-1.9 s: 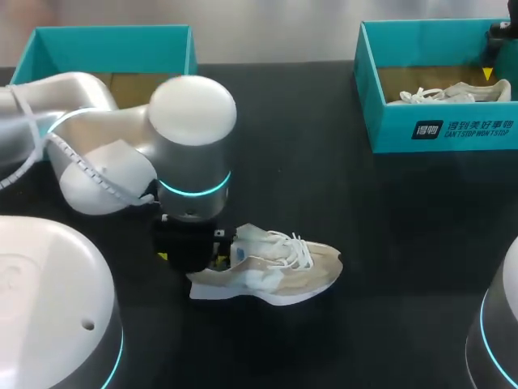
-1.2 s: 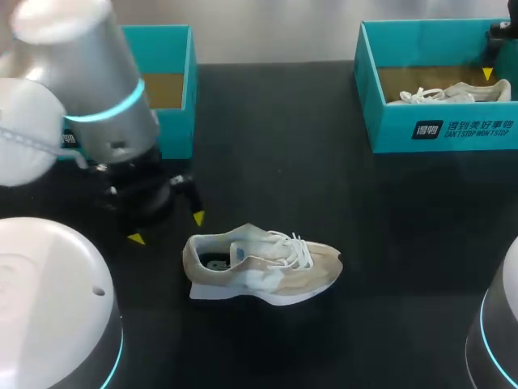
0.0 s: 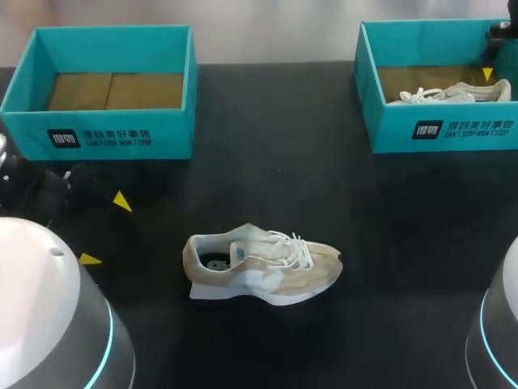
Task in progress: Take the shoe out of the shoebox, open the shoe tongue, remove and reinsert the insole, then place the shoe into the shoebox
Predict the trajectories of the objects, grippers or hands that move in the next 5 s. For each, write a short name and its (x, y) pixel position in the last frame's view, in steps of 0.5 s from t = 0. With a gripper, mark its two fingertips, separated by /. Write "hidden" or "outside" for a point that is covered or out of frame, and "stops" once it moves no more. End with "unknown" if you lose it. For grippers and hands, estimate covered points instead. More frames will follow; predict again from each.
robot's left gripper: (125, 208)/(98, 253) (120, 214)/(109, 258) (113, 235)/(107, 274) (114, 236)/(110, 274) (137, 239)/(132, 275) (156, 238)/(153, 275) (172, 241)/(170, 277) (185, 243)/(182, 279) (192, 247)/(189, 282) (198, 248)/(196, 283) (205, 245)/(204, 281)

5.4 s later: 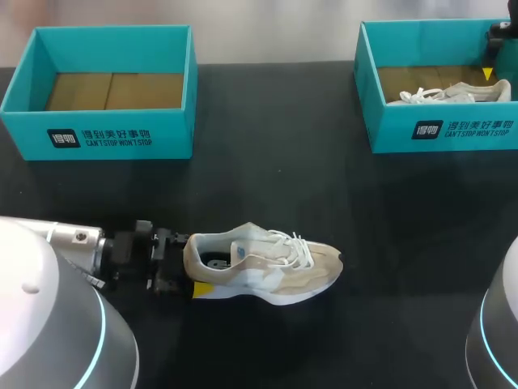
robot's right gripper: (488, 72)/outside (488, 72)/outside (488, 72)/outside (487, 72)/outside (446, 84)/(493, 87) (447, 83)/(494, 86) (373, 119)/(419, 122) (365, 129)/(412, 136) (305, 164)/(352, 171) (273, 176)/(319, 183) (241, 204)/(290, 205)

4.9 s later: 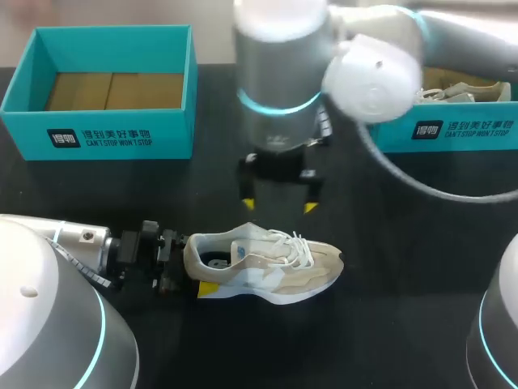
robot's right gripper: (252, 200)/(300, 202) (226, 221)/(275, 218) (213, 241)/(260, 233) (214, 251)/(259, 237) (223, 256)/(265, 237) (233, 256)/(273, 237) (242, 253)/(281, 237) (249, 247)/(275, 239) (260, 244)/(273, 241) (267, 240)/(269, 240) (278, 237)/(279, 237)

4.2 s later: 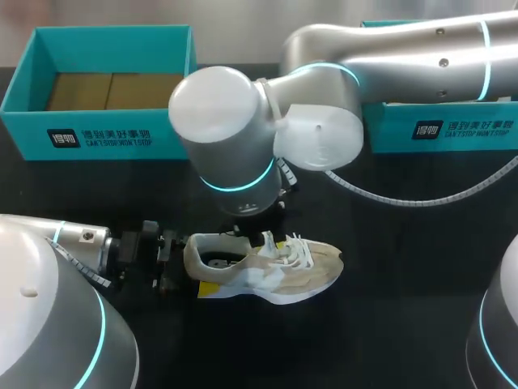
robot's right gripper: (263, 242)/(273, 241) (268, 238)/(269, 238) (281, 237)/(283, 237) (289, 236)/(290, 236) (317, 239)/(318, 239) (329, 247)/(330, 247) (334, 251)/(336, 252) (326, 246)/(352, 259) (330, 232)/(358, 241) (322, 205)/(346, 207) (305, 186)/(305, 186)

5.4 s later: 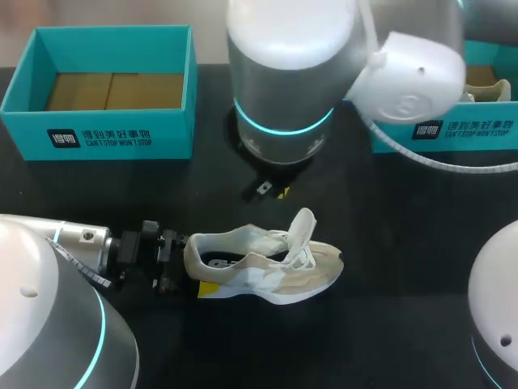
robot's right gripper: (276, 187)/(276, 187) (255, 187)/(255, 187) (224, 202)/(224, 202) (213, 224)/(213, 224) (213, 229)/(213, 227) (213, 228)/(213, 228) (215, 240)/(215, 240) (217, 245)/(217, 245) (232, 252)/(232, 252) (247, 255)/(247, 255) (252, 260)/(255, 246)

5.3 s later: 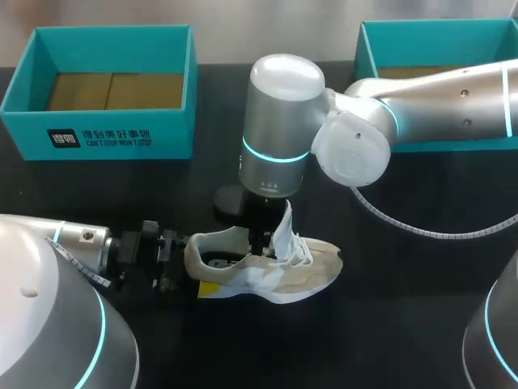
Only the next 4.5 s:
black insole with white logo: (263, 266) (263, 267) (263, 268) (263, 268) (264, 267) (264, 264) (260, 257) (247, 250) (239, 247) (237, 247)
robot's right gripper: (251, 263)/(253, 250) (250, 272)/(254, 261) (248, 277)/(251, 266) (249, 272)/(249, 271) (251, 271)/(251, 269) (259, 263)/(259, 262) (257, 251)/(256, 250) (235, 242)/(234, 241) (224, 241)/(220, 233) (226, 246)/(215, 215)

